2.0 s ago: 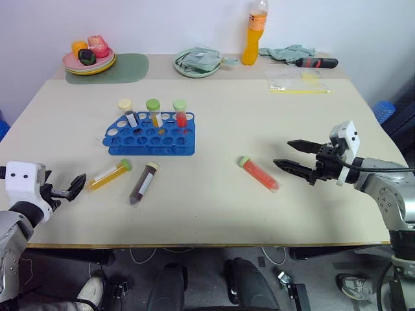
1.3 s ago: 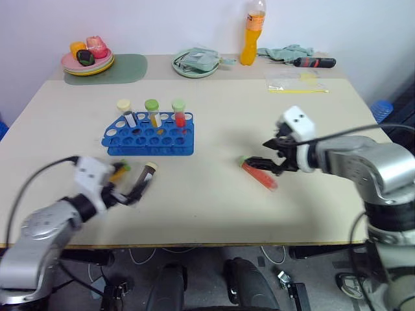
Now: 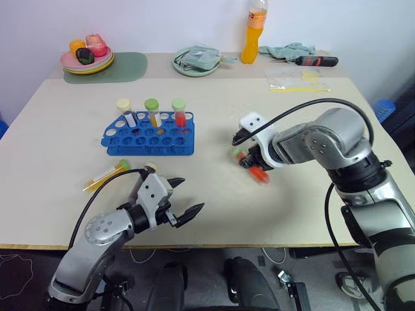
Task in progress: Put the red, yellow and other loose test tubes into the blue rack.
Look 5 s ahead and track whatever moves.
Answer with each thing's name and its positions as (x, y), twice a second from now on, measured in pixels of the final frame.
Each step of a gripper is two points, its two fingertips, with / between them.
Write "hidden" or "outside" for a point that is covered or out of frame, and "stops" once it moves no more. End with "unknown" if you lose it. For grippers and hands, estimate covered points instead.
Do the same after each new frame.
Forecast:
red test tube with green cap: (250, 166) (168, 117) (168, 117) (170, 122) (171, 126) (174, 133) (174, 133) (174, 133) (178, 132) stops
yellow test tube with green cap: (109, 175) (104, 177) (103, 178) (103, 178) (103, 178) (103, 178) (103, 178) (103, 178) (97, 133) (117, 107) (143, 116)
left gripper: (205, 203)/(185, 179) (165, 181)/(140, 166) (156, 177)/(129, 165) (157, 176)/(130, 163) (154, 173)/(127, 161) (147, 168)/(120, 157) (99, 165)/(78, 127) (116, 180)/(107, 170) (110, 132)/(99, 121) (128, 100)/(112, 96) (150, 106)/(134, 107)
right gripper: (240, 163)/(250, 154) (156, 111)/(171, 106) (158, 109)/(172, 105) (161, 116)/(175, 111) (155, 115)/(173, 105) (140, 110)/(167, 89) (183, 159)/(194, 128) (188, 179)/(196, 146) (188, 183)/(197, 150) (187, 183)/(197, 150) (185, 180)/(196, 149)

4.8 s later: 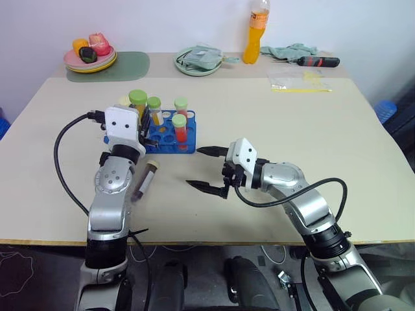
yellow test tube with green cap: (141, 115) (146, 117) (151, 119) (153, 125) (150, 132) (147, 132) (147, 132) (150, 132) stops
dark brown test tube with cream cap: (143, 182) (143, 182) (143, 182) (143, 182) (142, 183) (139, 183) (136, 180) (104, 147) (85, 107) (118, 116) (125, 119)
left gripper: (148, 105)/(132, 106) (153, 108)/(137, 109) (158, 111)/(143, 112) (157, 105)/(134, 104) (149, 121)/(118, 116) (146, 169)/(127, 161) (144, 175)/(133, 168) (113, 139)/(99, 136) (93, 98)/(76, 99) (123, 108)/(109, 109) (134, 114)/(114, 114)
right gripper: (185, 181)/(196, 150) (185, 179)/(196, 149) (184, 177)/(196, 148) (185, 177)/(197, 147) (186, 180)/(197, 149) (188, 189)/(196, 156) (190, 198)/(195, 164) (186, 198)/(193, 164) (183, 196)/(189, 162) (184, 192)/(192, 160) (184, 191)/(193, 159)

